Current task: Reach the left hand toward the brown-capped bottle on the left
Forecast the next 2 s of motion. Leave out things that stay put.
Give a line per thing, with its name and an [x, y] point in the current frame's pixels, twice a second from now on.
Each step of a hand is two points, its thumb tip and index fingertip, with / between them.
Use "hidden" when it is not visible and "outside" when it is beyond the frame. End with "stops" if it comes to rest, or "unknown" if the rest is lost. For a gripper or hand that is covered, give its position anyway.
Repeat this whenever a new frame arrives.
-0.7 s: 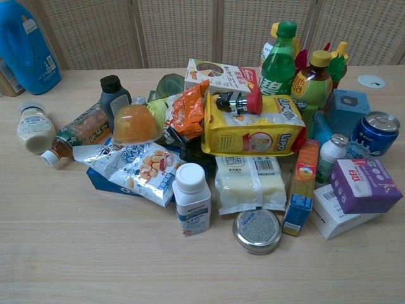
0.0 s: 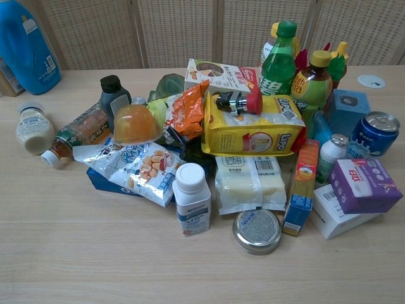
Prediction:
jar of cream-colored mayonnaise: [35, 129] [34, 130] [37, 128] [36, 126] [31, 120]
left robot hand: outside outside [3, 141]/[59, 105] [18, 147]/[70, 116] [18, 141]/[51, 120]

